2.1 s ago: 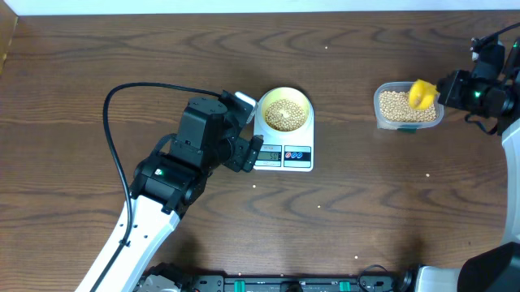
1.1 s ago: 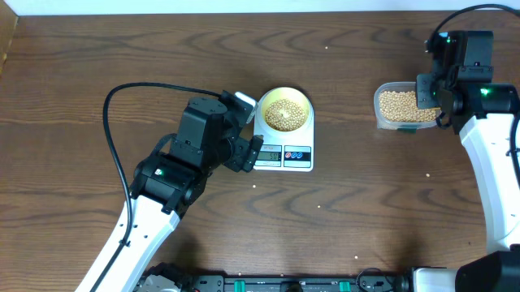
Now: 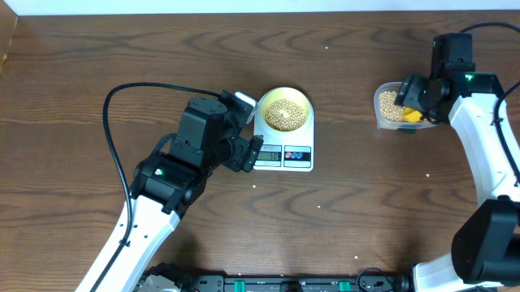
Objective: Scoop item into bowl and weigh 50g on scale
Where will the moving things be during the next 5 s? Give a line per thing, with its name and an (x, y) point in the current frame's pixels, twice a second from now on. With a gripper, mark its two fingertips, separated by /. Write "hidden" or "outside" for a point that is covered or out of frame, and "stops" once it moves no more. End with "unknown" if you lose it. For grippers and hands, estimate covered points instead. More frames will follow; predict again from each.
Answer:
robot's left gripper: (228, 119)/(261, 138) (228, 119)/(261, 138) (228, 119)/(261, 138) (228, 119)/(261, 138) (228, 119)/(261, 138) (228, 119)/(261, 138) (228, 119)/(261, 138) (228, 119)/(261, 138) (226, 121)/(260, 140) (213, 141)/(248, 158) (179, 154)/(216, 160)
robot's right gripper: (404, 96)/(438, 109) (409, 116)/(455, 118) (410, 105)/(457, 108) (412, 99)/(462, 102) stops

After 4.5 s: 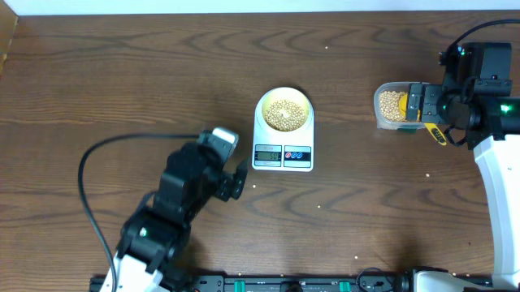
robot's left gripper: (213, 141)/(248, 158) (179, 154)/(216, 160) (151, 156)/(188, 155) (136, 169)/(172, 162) stops
robot's right gripper: (411, 99)/(461, 102) (411, 99)/(461, 102) (411, 99)/(461, 102) (411, 99)/(461, 102) (411, 99)/(461, 102) (411, 99)/(461, 102) (411, 99)/(461, 102) (411, 101)/(460, 104) (418, 89)/(471, 92) (426, 83)/(481, 89) (443, 90)/(503, 96)

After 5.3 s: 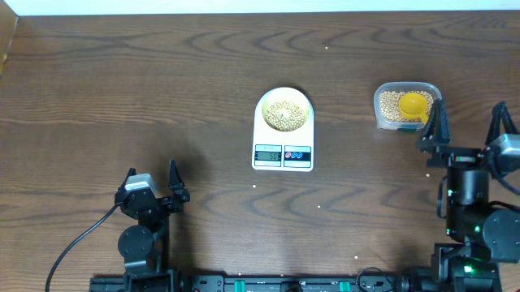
robot's right gripper: (438, 101)/(496, 105) (434, 128)/(490, 131) (429, 146)/(483, 150) (423, 149)/(474, 154) (404, 158)/(451, 163) stops

